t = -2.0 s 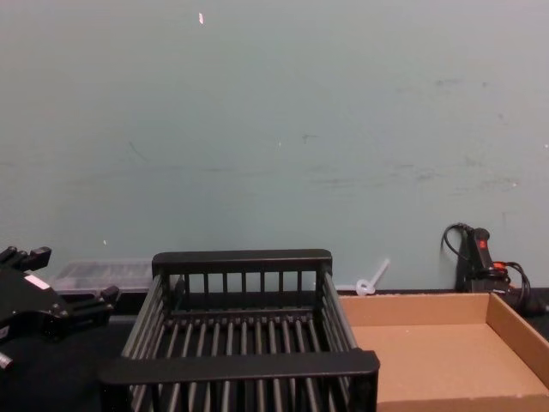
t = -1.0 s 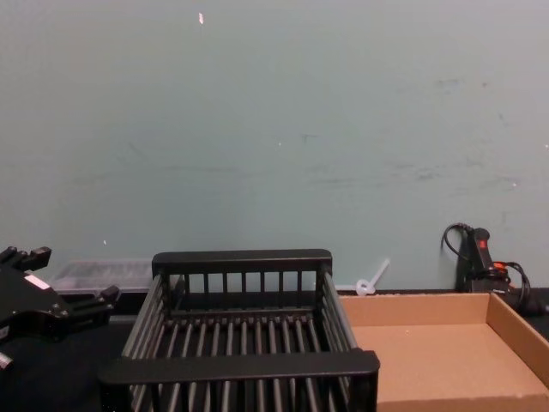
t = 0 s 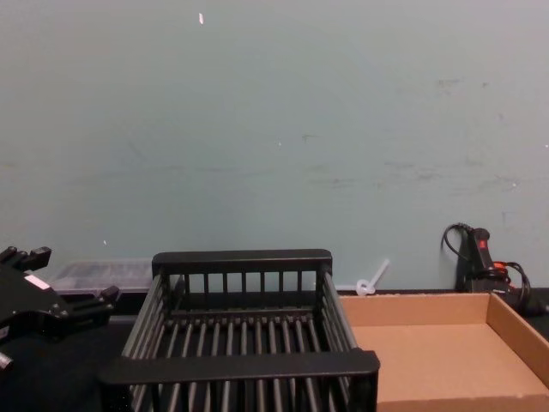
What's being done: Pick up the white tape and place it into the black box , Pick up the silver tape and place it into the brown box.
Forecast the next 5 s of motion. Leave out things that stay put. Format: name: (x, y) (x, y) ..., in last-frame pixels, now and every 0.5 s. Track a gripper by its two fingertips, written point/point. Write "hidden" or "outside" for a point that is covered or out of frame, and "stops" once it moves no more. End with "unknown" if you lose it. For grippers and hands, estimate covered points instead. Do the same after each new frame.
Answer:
white tape roll: hidden hidden hidden hidden hidden (544, 398) (505, 373) (455, 341) (406, 309) (357, 293) (311, 289)
robot's right gripper: outside outside outside outside outside outside outside (482, 295)/(488, 292) (428, 276)/(434, 273) (380, 260)/(386, 258) (330, 256)/(336, 253)

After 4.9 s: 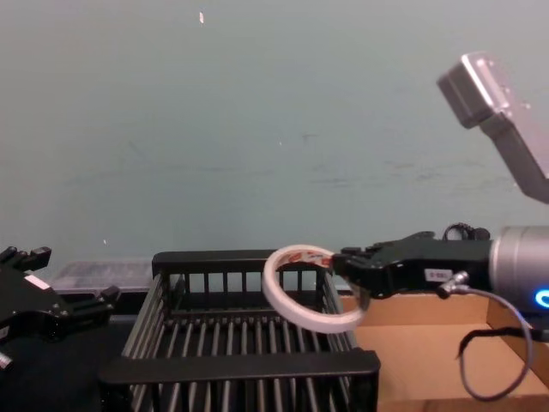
white tape roll: (316, 288) (292, 289) (292, 300) (286, 343) (282, 369) stops
robot's right gripper: (339, 255)/(345, 252) (313, 255)/(319, 252) (315, 255)/(321, 252) (306, 259)/(325, 248) (293, 266)/(336, 243) (296, 263)/(346, 237) (338, 248)/(387, 223) (414, 287)/(460, 256) (460, 369)/(500, 331) outside/(499, 398) outside

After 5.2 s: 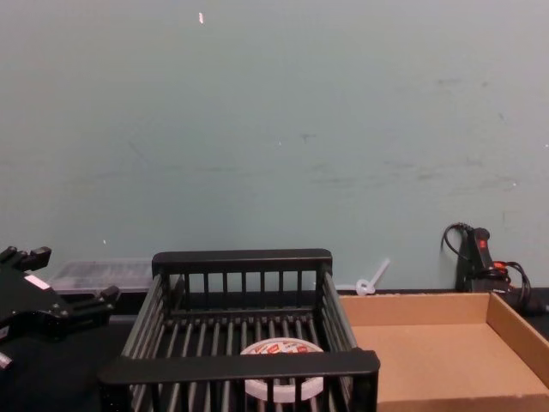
robot's right gripper: outside outside outside outside outside outside outside outside outside outside (467, 318)/(476, 313)

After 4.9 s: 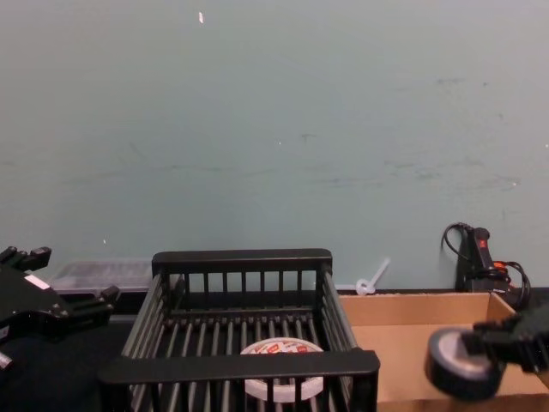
silver tape roll: (465, 364) (456, 328) (458, 333) (457, 339) (464, 375) stops
robot's right gripper: (467, 337)/(476, 331) (463, 303)/(471, 299) (465, 310)/(474, 307) (461, 310)/(473, 305) (447, 316)/(481, 302) (440, 319)/(490, 299) (464, 291)/(521, 268) (484, 285)/(545, 257) (483, 322)/(544, 292) stops

